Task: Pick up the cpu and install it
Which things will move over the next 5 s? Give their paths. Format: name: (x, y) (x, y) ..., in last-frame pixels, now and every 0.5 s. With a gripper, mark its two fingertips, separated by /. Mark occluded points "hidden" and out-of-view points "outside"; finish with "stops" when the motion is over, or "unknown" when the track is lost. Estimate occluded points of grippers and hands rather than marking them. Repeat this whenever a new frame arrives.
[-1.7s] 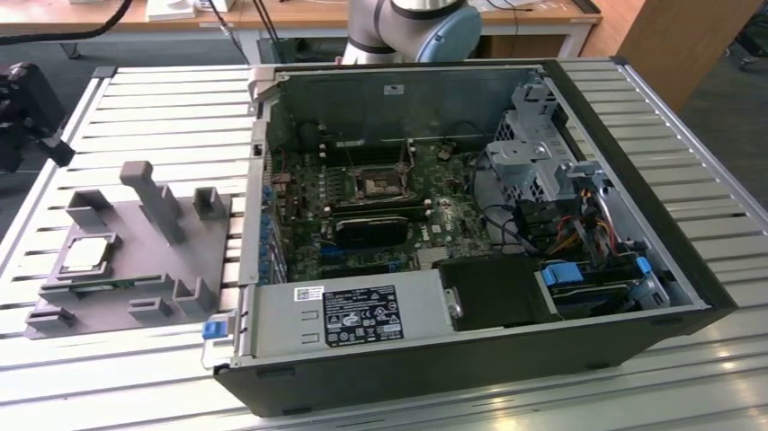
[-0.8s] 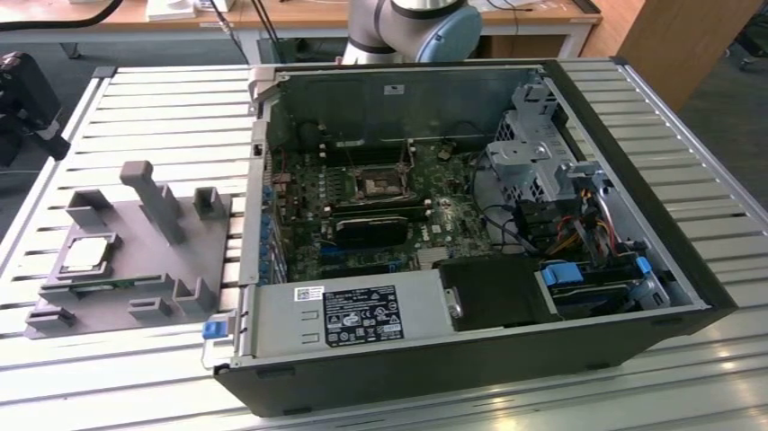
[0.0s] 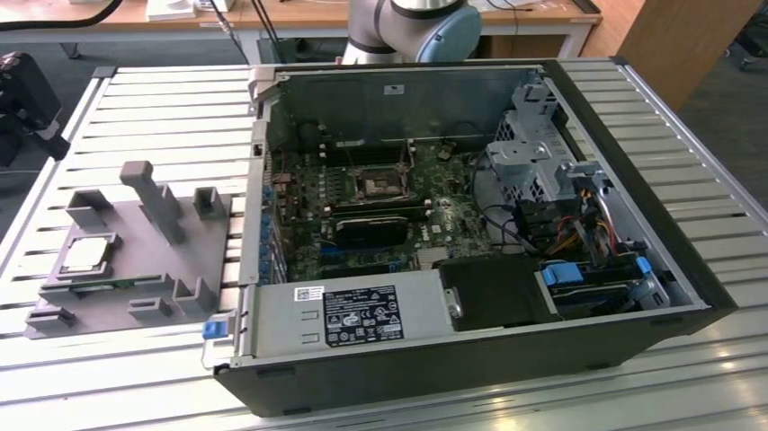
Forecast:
gripper: (70, 173)/(22, 179) (69, 173)/(21, 179) (65, 174)/(16, 179) (60, 175)/(9, 178) (56, 175)/(5, 178) (56, 176)/(5, 179) (59, 180)/(8, 183) (57, 183)/(6, 184) stops

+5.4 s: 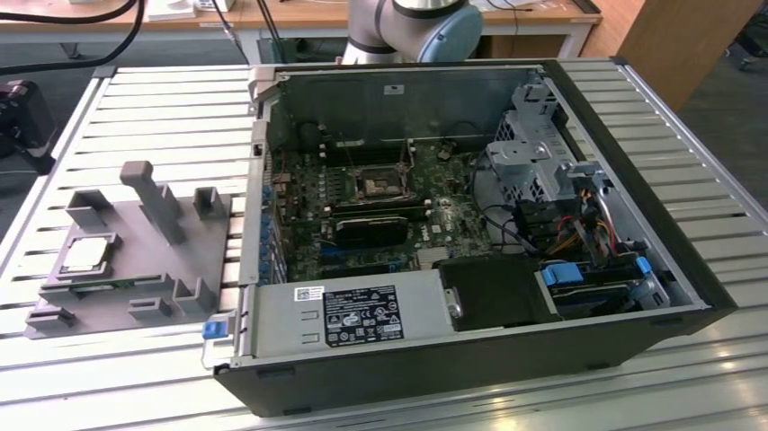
gripper: (55, 187)/(3, 188) (55, 190)/(3, 190) (55, 192)/(4, 193) (57, 194)/(5, 194) (57, 196)/(6, 196) (58, 197)/(7, 198) (60, 198)/(9, 199) stops

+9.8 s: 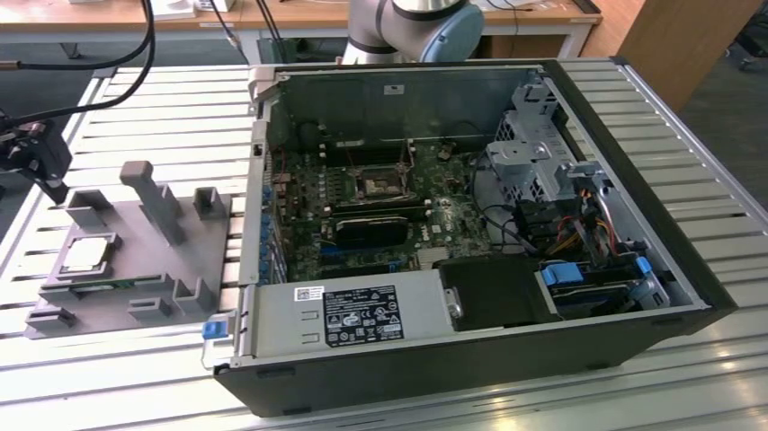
gripper: (69, 215)/(12, 217) (73, 219)/(16, 221) (76, 223)/(20, 225) (77, 223)/(21, 226) (78, 224)/(22, 227) (79, 225)/(23, 228) (79, 226)/(24, 228) (80, 226)/(25, 229) (81, 228)/(26, 231) (84, 231)/(29, 234) (86, 233)/(32, 236)

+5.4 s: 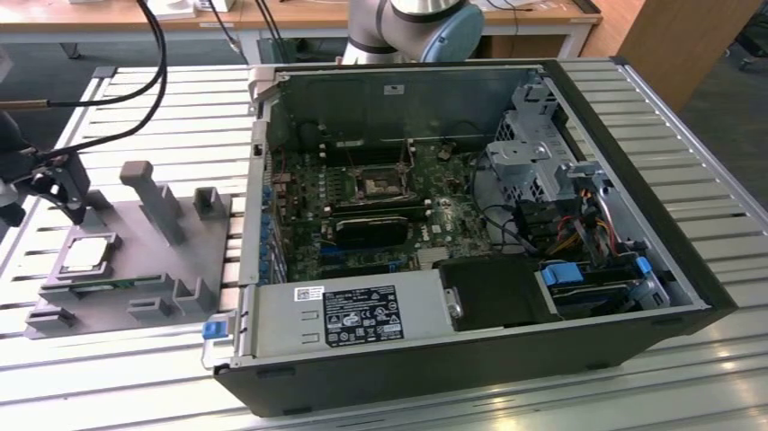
gripper: (86, 233)/(32, 237) (87, 234)/(32, 239) (88, 235)/(33, 240) (91, 238)/(37, 243) (95, 241)/(42, 247) (98, 245)/(46, 250) (99, 247)/(47, 253) stops

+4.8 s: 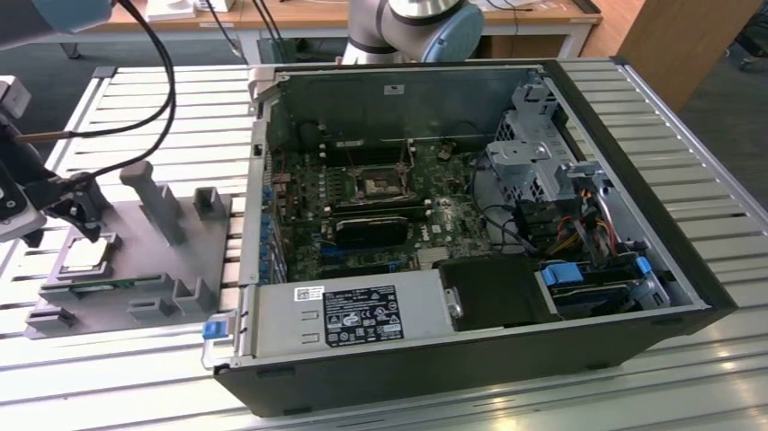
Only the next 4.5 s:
gripper: (102, 250)/(50, 256) (104, 252)/(53, 258) (106, 256)/(56, 261) (108, 258)/(59, 262) (110, 259)/(61, 263) (113, 262)/(65, 266) (114, 263)/(66, 267) (114, 264)/(67, 268) stops

